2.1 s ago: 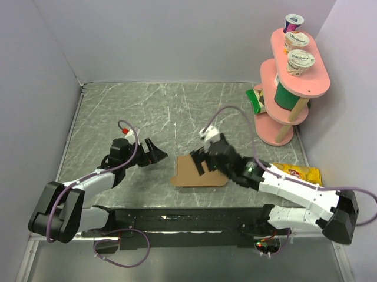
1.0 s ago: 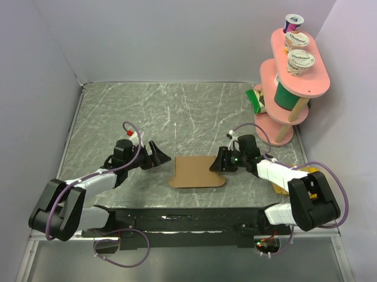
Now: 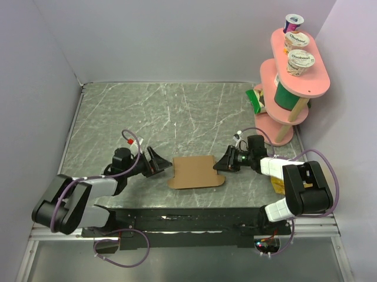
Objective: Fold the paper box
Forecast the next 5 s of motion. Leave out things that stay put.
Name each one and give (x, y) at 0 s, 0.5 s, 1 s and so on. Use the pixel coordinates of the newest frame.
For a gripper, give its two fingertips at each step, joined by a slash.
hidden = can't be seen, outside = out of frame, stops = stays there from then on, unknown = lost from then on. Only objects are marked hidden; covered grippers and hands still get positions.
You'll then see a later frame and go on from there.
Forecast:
brown cardboard box: (195, 172) (196, 169) (197, 166) (196, 163) (188, 164) (180, 164) (179, 167) (179, 167) (177, 164) (175, 161) (183, 158)
robot's left gripper: (163, 169)/(172, 164) (173, 174)/(181, 168) (182, 164)/(186, 161) (180, 157)/(182, 152) (168, 161)/(169, 153) (165, 169)/(164, 159) (164, 178)/(164, 162) (162, 173)/(160, 157) (161, 167)/(157, 152) (160, 165)/(155, 150) (154, 158)/(153, 145)
robot's right gripper: (214, 167)/(216, 168) (215, 167)/(216, 167) (216, 166)/(217, 167) (205, 159)/(219, 153) (181, 176)/(190, 155) (173, 185)/(175, 164) (177, 181)/(178, 171) (179, 183)/(181, 166) (171, 186)/(179, 166) (172, 173)/(182, 162) (181, 170)/(188, 159)

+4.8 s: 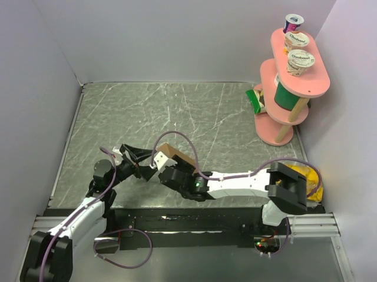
brown cardboard box: (176, 160) (187, 164) (189, 172) (189, 169) (190, 165) (190, 164) (190, 164) (190, 164) (188, 164) (184, 161) (183, 160)
robot's left gripper: (159, 165)/(156, 151) (139, 150)/(143, 139) (135, 151)/(144, 143) (135, 152)/(144, 144) (142, 152)/(152, 148) (149, 156)/(161, 153) (154, 161)/(167, 159) (156, 162)/(168, 160) (158, 162)/(169, 160) (160, 163)/(172, 163) (151, 150)/(164, 149)
robot's right gripper: (175, 172)/(183, 162) (187, 162)/(193, 150) (184, 180)/(188, 168) (181, 173)/(187, 155) (188, 160)/(198, 144) (215, 158)/(231, 157) (212, 157)/(226, 159) (211, 154)/(218, 156) (211, 155)/(213, 156) (207, 150)/(208, 150) (203, 136)/(205, 136)

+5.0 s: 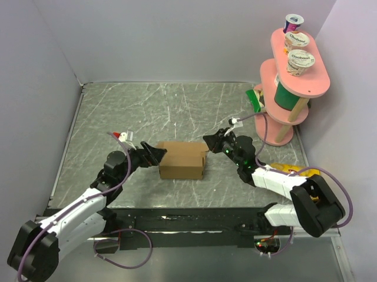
robot's left gripper: (152, 150)/(165, 149) (142, 158)/(152, 152) (147, 161)/(152, 158) (164, 156)/(168, 154) (159, 153)/(169, 149) (143, 144)/(157, 140) (143, 158)/(156, 153) (140, 159)/(154, 154) (139, 158)/(153, 153) (138, 163)/(152, 157) (140, 163)/(153, 158)
robot's right gripper: (204, 136)/(205, 136) (205, 142)/(215, 143) (211, 158)/(216, 158) (200, 159)/(204, 159) (202, 153)/(217, 154) (190, 159)/(203, 149) (174, 164)/(179, 150) (175, 173)/(178, 164) (175, 179)/(178, 171) (175, 188)/(178, 177) (176, 185)/(183, 168)

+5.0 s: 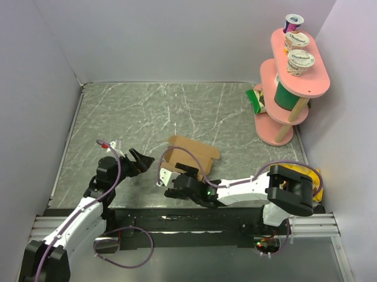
brown cardboard box: (188, 159) (183, 164) (179, 173) (177, 180) (177, 181) (177, 181) (177, 180) (173, 179) (169, 180) (166, 182) (166, 183)
robot's left gripper: (140, 163)/(153, 158) (138, 166)/(151, 160) (138, 166)/(149, 160) (144, 170)/(153, 168) (147, 170)/(153, 170) (148, 170)/(153, 170) (150, 170)/(154, 170) (153, 171)/(156, 171) (148, 168)/(151, 168) stops
robot's right gripper: (177, 185)/(184, 168) (170, 196)/(176, 179) (170, 201)/(176, 182) (172, 208)/(181, 188) (198, 205)/(205, 197) (211, 187)/(218, 184) (202, 177)/(208, 175) (194, 179)/(200, 177) (193, 182)/(199, 179) (188, 199)/(203, 188) (188, 205)/(197, 192)

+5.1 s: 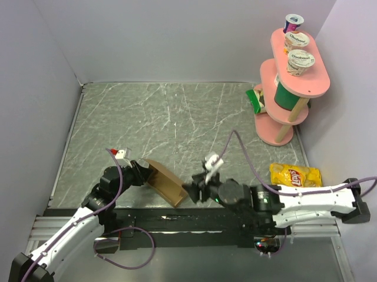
brown cardboard box: (166, 183) (165, 181) (165, 179) (165, 179) (166, 179) (165, 178) (162, 177) (161, 178) (161, 176) (163, 175) (165, 175)
robot's left gripper: (149, 170)/(152, 170) (147, 170)/(153, 169) (143, 173)/(151, 170) (140, 169)/(149, 166) (129, 144)/(139, 139) (137, 136)/(145, 132) (146, 147)/(154, 142) (150, 156)/(158, 151) (149, 158)/(154, 154) (146, 160)/(152, 157) (144, 162)/(153, 159)
robot's right gripper: (182, 185)/(191, 177) (170, 179)/(177, 173) (168, 180)/(176, 175) (181, 163)/(198, 155) (195, 188)/(206, 177) (182, 189)/(191, 173) (176, 190)/(184, 177) (174, 187)/(180, 178) (172, 187)/(177, 178) (179, 195)/(186, 184) (182, 175)/(192, 167)

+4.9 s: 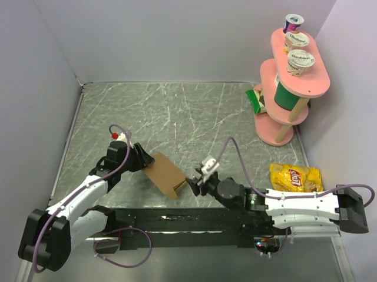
brown cardboard box: (165, 175) (164, 176) (164, 177) (166, 177) (168, 178) (169, 179) (169, 178) (171, 174) (173, 172) (176, 168) (181, 163)
robot's left gripper: (145, 162)/(153, 159) (143, 163)/(155, 159) (140, 164)/(152, 160) (144, 162)/(152, 159) (139, 164)/(155, 158) (140, 169)/(152, 164) (145, 178)/(152, 173) (152, 174)/(159, 170) (156, 174)/(164, 171) (152, 164)/(160, 161) (150, 152)/(163, 150)
robot's right gripper: (185, 178)/(194, 169) (164, 181)/(172, 173) (166, 184)/(174, 176) (166, 185)/(180, 171) (166, 173)/(180, 159) (167, 181)/(181, 167) (167, 180)/(180, 167) (166, 179)/(180, 166) (168, 176)/(182, 163) (170, 172)/(183, 162) (179, 166)/(189, 158)

